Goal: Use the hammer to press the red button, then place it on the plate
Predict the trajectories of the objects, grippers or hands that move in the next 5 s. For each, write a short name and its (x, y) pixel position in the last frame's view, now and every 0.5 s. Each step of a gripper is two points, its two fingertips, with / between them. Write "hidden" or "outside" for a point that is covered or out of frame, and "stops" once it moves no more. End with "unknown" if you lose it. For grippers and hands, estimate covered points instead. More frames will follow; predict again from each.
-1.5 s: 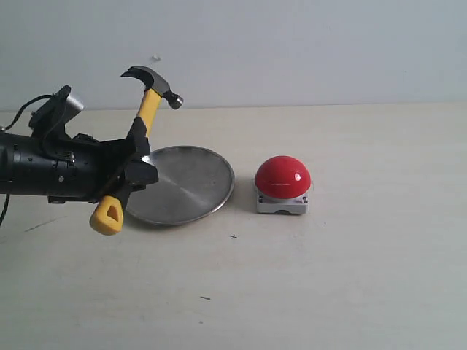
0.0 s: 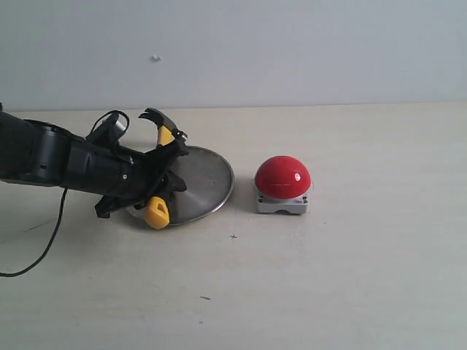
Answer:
yellow and black claw hammer: (161, 167) (164, 169) (167, 170) (170, 173) (175, 178) (182, 181) stops
robot's left gripper: (179, 192)/(191, 183) (179, 193)/(190, 184) (186, 196)/(197, 187) (187, 195)/(202, 184) (187, 201)/(203, 188) (187, 208)/(213, 188) (178, 202)/(199, 184) (100, 115)/(100, 115) outside outside outside

